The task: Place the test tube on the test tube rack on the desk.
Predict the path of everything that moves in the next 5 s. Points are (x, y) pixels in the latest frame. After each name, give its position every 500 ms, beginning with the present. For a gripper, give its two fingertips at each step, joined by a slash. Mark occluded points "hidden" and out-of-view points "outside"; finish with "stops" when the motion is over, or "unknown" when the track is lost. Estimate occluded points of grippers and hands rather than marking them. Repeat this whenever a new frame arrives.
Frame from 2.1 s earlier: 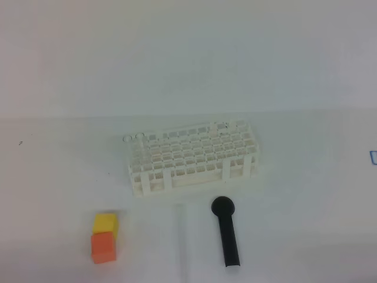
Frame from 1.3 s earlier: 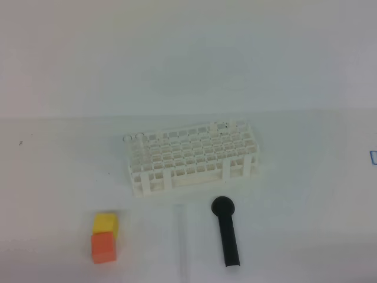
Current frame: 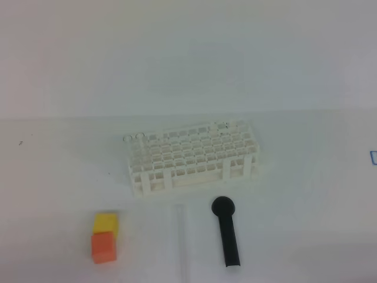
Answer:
clear glass test tube: (182, 245) (182, 245) (182, 245) (182, 245) (182, 245) (182, 245) (182, 245) (182, 245) (180, 245) (179, 233) (190, 195)
left gripper: outside (1, 261)/(6, 264) (3, 242)/(12, 252) (28, 237)/(46, 246) (67, 248)/(96, 251) (107, 259)/(147, 256) (138, 266)/(179, 262) (156, 271)/(194, 269) (166, 274)/(191, 272) (172, 261)/(184, 262) (179, 220)/(191, 224)

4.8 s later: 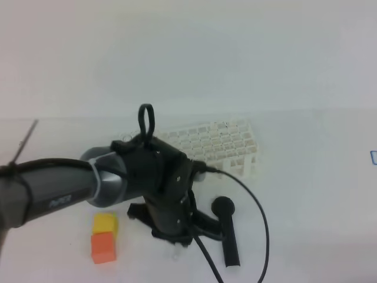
clear glass test tube: (181, 216) (203, 163) (198, 141) (225, 179) (260, 178) (278, 195) (284, 219) (292, 228) (290, 219) (287, 213) (293, 207)
left gripper: (173, 243)/(186, 246) (188, 186)/(199, 192) (188, 167)/(202, 173) (211, 194)/(225, 202) (251, 197)/(265, 212) (272, 220)/(285, 238) (276, 245)/(288, 264) (283, 253)/(294, 273) (283, 247)/(294, 268) (281, 244)/(293, 264) (275, 243)/(293, 266)
right gripper: outside outside outside outside outside (344, 239)/(351, 218) (291, 217)/(296, 179) (295, 165)/(311, 121) (286, 182)/(294, 136) (270, 183)/(274, 156) (270, 179)/(273, 159)

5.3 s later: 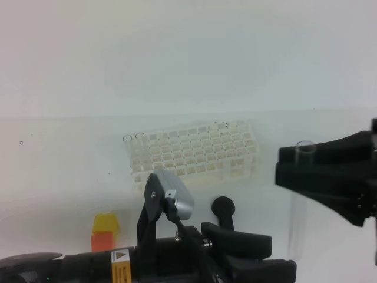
clear glass test tube: (300, 203) hidden hidden hidden hidden hidden hidden hidden (376, 199) (376, 201) (376, 196)
left gripper: (270, 243)/(294, 269) (263, 232)/(276, 247) (254, 226)/(260, 234) (181, 201)/(188, 207) outside outside outside outside outside outside outside
right gripper: (276, 175)/(280, 154) outside outside outside outside outside outside outside outside outside (369, 148)/(376, 132)

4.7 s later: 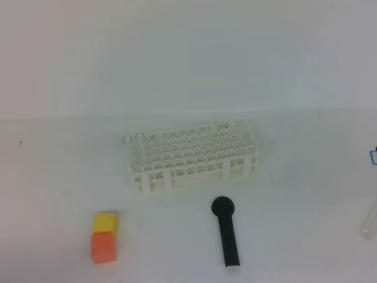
clear glass test tube: (376, 200) (376, 192) (376, 196) hidden hidden (303, 131) (185, 135) (157, 130) (155, 133) (152, 136) (151, 144)
right gripper: outside (369, 148)/(376, 132) (363, 160)/(370, 143) outside outside (288, 106)/(302, 92) (174, 113)/(181, 100) (143, 109)/(152, 98) (139, 112)/(148, 101) (134, 116)/(145, 104) (134, 118)/(142, 108)

